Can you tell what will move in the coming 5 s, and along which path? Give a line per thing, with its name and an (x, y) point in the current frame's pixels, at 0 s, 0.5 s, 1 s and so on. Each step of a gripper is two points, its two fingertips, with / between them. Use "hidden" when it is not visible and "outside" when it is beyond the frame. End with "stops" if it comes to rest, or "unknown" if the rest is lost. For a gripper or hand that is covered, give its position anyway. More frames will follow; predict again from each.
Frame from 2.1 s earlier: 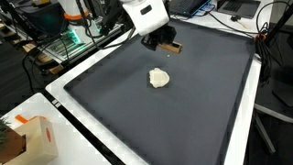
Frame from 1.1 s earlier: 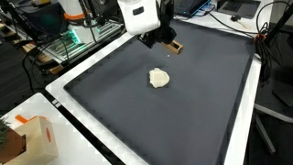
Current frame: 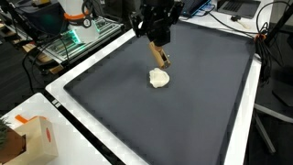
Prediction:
wooden roller: (159, 53) (153, 57) (147, 62) (141, 64) (139, 65) (137, 66) (136, 67) (136, 68) (136, 68) (138, 67) (143, 64)
gripper: (149, 42)/(162, 37) (144, 43)/(159, 41) (141, 44)/(155, 46) (135, 45)/(149, 48) (132, 46)/(145, 50) (132, 48)/(145, 52) (134, 51)/(146, 55) (134, 52)/(146, 55) (134, 53)/(146, 55) (136, 52)/(148, 53) (140, 50)/(151, 49)

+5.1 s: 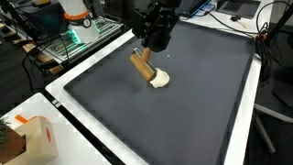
wooden roller: (144, 63) (153, 52) (154, 38) (152, 30) (153, 28) (154, 30) (163, 46) (167, 67) (165, 73) stops
gripper: (142, 49)/(153, 47) (152, 38)/(159, 32) (156, 20)/(158, 13) (159, 9)/(154, 3) (164, 7)/(154, 2) (164, 7)/(154, 2) (173, 26)/(163, 22) (177, 51)/(167, 47) (174, 58)/(164, 53) (172, 60)/(163, 55) (172, 59)/(162, 55)

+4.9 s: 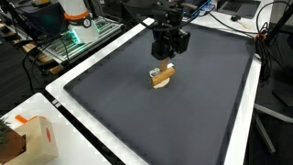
wooden roller: (163, 73) (161, 71) (159, 70) (157, 69) (156, 68) (154, 67) (151, 65) (148, 62) (146, 57) (143, 51) (143, 46)
gripper: (172, 60)/(163, 55) (170, 58)/(161, 53) (168, 58)/(159, 53) (166, 58)/(158, 52) (164, 58)/(156, 52) (162, 56)/(154, 51) (159, 55)/(151, 50) (156, 51)/(149, 46) (155, 45)/(147, 40) (148, 38)/(143, 32) (143, 33)/(144, 26)

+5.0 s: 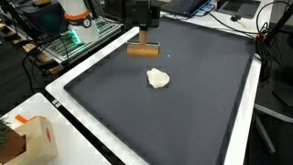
wooden roller: (143, 46) (141, 49) (139, 56) (136, 64) (134, 72) (133, 77) (134, 79) (133, 79) (134, 78) (135, 75) (143, 72)
gripper: (143, 33)/(144, 26) (139, 35)/(146, 30) (137, 42)/(147, 39) (136, 48)/(147, 48) (135, 57)/(146, 59) (135, 62)/(146, 63) (136, 64)/(146, 65) (136, 64)/(146, 65) (137, 63)/(146, 64) (140, 61)/(148, 60) (148, 56)/(154, 53)

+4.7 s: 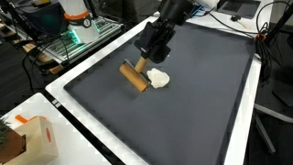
wooden roller: (136, 74) (147, 70) (161, 63) (169, 54) (173, 50) (174, 49) (175, 49) (175, 51) (176, 54) (175, 57) (175, 58)
gripper: (142, 59)/(149, 58) (153, 55)/(158, 51) (166, 50)/(169, 44) (171, 45)/(174, 36) (173, 43)/(176, 33) (170, 45)/(174, 35) (170, 47)/(175, 36) (170, 51)/(175, 41) (170, 55)/(175, 45) (169, 57)/(174, 47) (168, 58)/(173, 48)

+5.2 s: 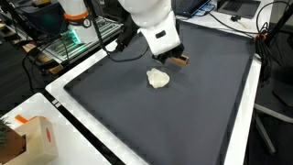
wooden roller: (174, 58) (173, 58) (168, 57) (162, 55) (157, 51) (158, 45) (158, 38) (158, 35) (158, 38) (155, 50) (153, 62)
gripper: (168, 58)/(173, 48) (168, 59)/(172, 48) (165, 58)/(168, 48) (162, 52)/(162, 42) (160, 42)/(158, 33) (165, 30)/(158, 23) (168, 17)/(157, 12) (169, 7)/(156, 4) (169, 8)/(156, 5) (166, 38)/(155, 32) (162, 52)/(152, 46)

